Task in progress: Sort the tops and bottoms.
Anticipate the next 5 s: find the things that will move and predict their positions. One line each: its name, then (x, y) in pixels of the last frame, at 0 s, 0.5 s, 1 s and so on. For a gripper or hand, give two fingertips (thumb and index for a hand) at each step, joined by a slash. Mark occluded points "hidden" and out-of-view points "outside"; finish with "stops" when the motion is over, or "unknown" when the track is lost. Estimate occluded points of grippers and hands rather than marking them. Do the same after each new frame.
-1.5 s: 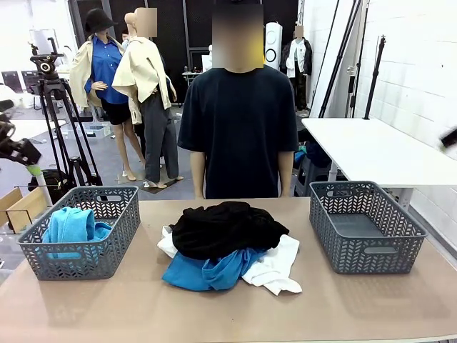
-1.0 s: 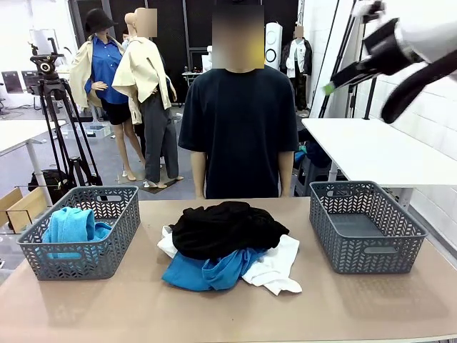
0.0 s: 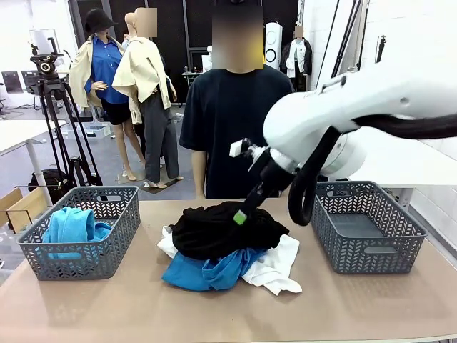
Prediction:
black garment: (228, 230) (228, 230) (228, 230) (228, 230) (228, 229) (228, 227) (236, 206) (252, 159) (267, 109) (280, 83) (283, 82)
robot's right gripper: (252, 207)/(237, 220) (254, 223)/(240, 238) (250, 223)/(236, 239) (252, 222)/(238, 238) (247, 223)/(239, 233) (245, 224)/(244, 226) (255, 188)/(255, 188) (259, 87)/(259, 87) (272, 0)/(271, 1) outside outside

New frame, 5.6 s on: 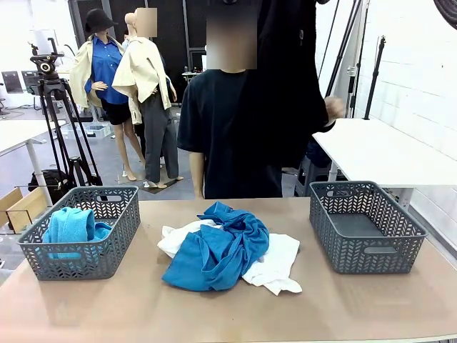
black garment: (278, 84) (280, 84) (274, 84) (276, 85) (313, 89) (373, 95) (403, 111) (388, 142) (373, 172) (367, 193) (364, 210)
hand on the right: (333, 116)/(341, 116) (345, 160)/(357, 173) (341, 158)/(353, 172) (337, 158)/(348, 173) (336, 157)/(348, 172) (339, 155)/(350, 170) (340, 154)/(352, 169) (340, 154)/(351, 169) (339, 154)/(350, 169) (336, 155)/(346, 170) (332, 157)/(341, 170)
robot's right gripper: outside outside outside outside outside outside (413, 3)/(412, 4) (413, 40)/(412, 41) (389, 99)/(388, 100) (373, 150)/(372, 151) (365, 187)/(364, 188)

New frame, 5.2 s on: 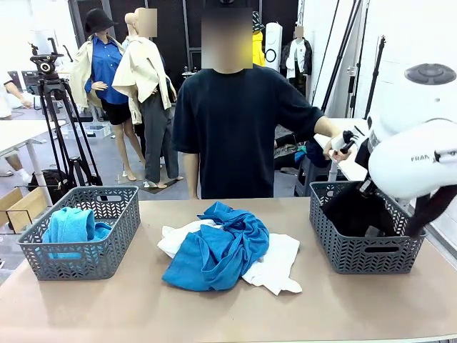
robot's left gripper: outside outside outside outside outside outside outside outside outside (28, 142)/outside (100, 138)/(74, 147)
robot's right gripper: (368, 196)/(367, 197) (375, 209)/(375, 210) (380, 210)/(368, 221) (399, 170)/(373, 188) (411, 123)/(380, 139) (413, 78)/(380, 96) (415, 50)/(381, 69) (415, 52)/(381, 71) (437, 53)/(401, 71) outside outside

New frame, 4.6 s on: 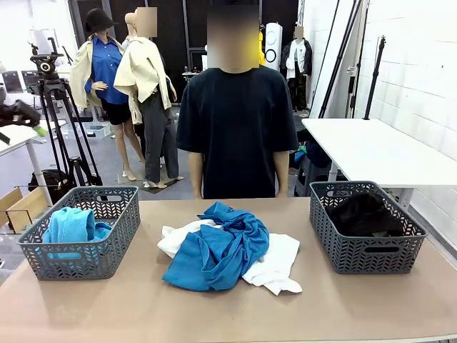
robot's left gripper: (45, 135)/(12, 142) (108, 145)/(83, 156) (112, 154)/(87, 164) (142, 160)/(117, 166) (193, 192)/(169, 190) (209, 223)/(186, 218) (218, 246)/(191, 241) (232, 256)/(205, 254) (233, 266)/(206, 263) (229, 270)/(210, 267) (223, 265)/(217, 265)

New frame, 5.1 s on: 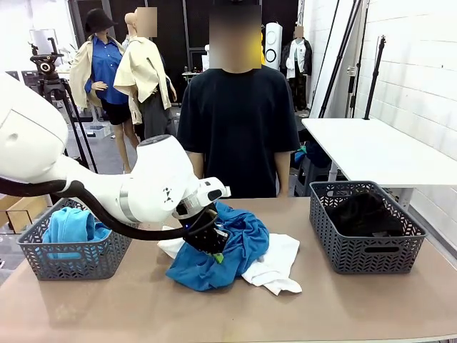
teal blue garment: (219, 249) (220, 237) (219, 184) (211, 134) (205, 103) (205, 97) (205, 92) stops
hand on the left: outside outside outside outside outside (196, 184)/(188, 188) (137, 131)/(129, 133) (103, 155)/(90, 169) (99, 159)/(88, 175) stops
robot's left gripper: (221, 263)/(218, 262) (221, 234)/(219, 234) (215, 156)/(213, 157) (210, 76)/(208, 76) (203, 23)/(201, 23) (204, 11)/(202, 11) stops

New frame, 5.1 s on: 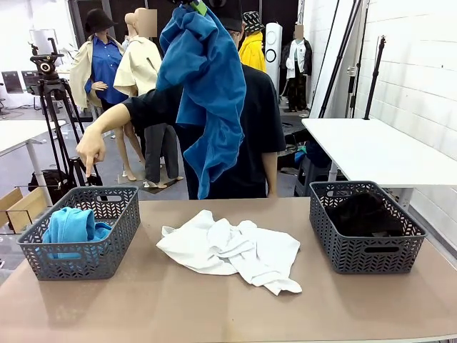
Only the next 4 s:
teal blue garment: (204, 93) (187, 91) (109, 79) (75, 127) (72, 161) (78, 188) (78, 200) (77, 202) (79, 215)
hand on the left: (99, 160)/(88, 177) (102, 158)/(91, 175) (102, 155)/(93, 173) (105, 151)/(95, 170) (109, 148)/(98, 166) (111, 148)/(100, 165) stops
robot's left gripper: (204, 13)/(202, 14) (185, 11)/(183, 11) (101, 13)/(99, 12) (75, 58)/(73, 58) (57, 98)/(55, 97) (78, 149)/(76, 148) (61, 173)/(59, 172) (66, 169)/(65, 169) (73, 213)/(71, 213)

